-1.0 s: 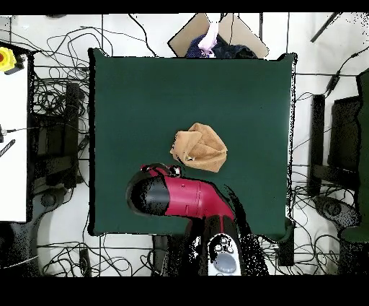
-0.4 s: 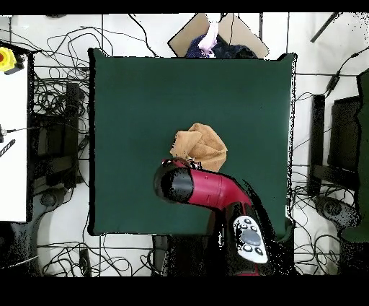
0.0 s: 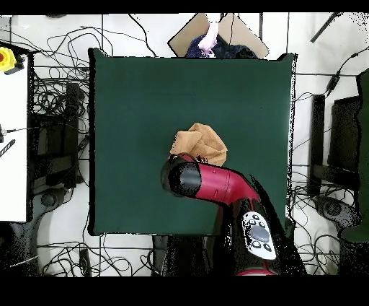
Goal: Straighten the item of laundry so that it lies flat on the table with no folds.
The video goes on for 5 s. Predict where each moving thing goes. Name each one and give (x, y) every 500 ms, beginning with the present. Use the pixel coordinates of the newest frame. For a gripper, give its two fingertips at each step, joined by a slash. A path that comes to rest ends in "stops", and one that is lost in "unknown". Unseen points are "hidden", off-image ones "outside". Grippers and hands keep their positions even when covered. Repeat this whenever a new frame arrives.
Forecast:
tan towel: (199, 147) (199, 147) (199, 147) (199, 147) (199, 147) (199, 147) (198, 147) (193, 148) (173, 156) (176, 161) (176, 182)
gripper: (182, 159)/(193, 160) (181, 152)/(192, 153) (180, 148)/(191, 148) (181, 144)/(191, 144) (183, 140)/(193, 140) (186, 141)/(194, 141) (185, 138)/(185, 138) (166, 144)/(166, 144) (155, 166)/(155, 166) (182, 181)/(182, 181) (185, 187)/(185, 187)

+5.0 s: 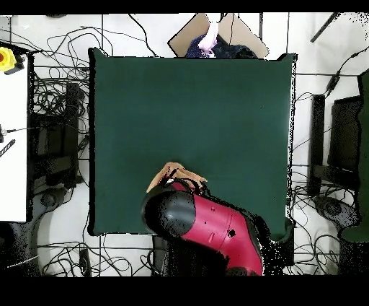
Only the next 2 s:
tan towel: (176, 184) (172, 164) (125, 164) (116, 171) (166, 150)
gripper: (184, 185)/(184, 185) (169, 168)/(169, 168) (109, 167)/(109, 167) (91, 176)/(91, 176) (174, 145)/(174, 145)

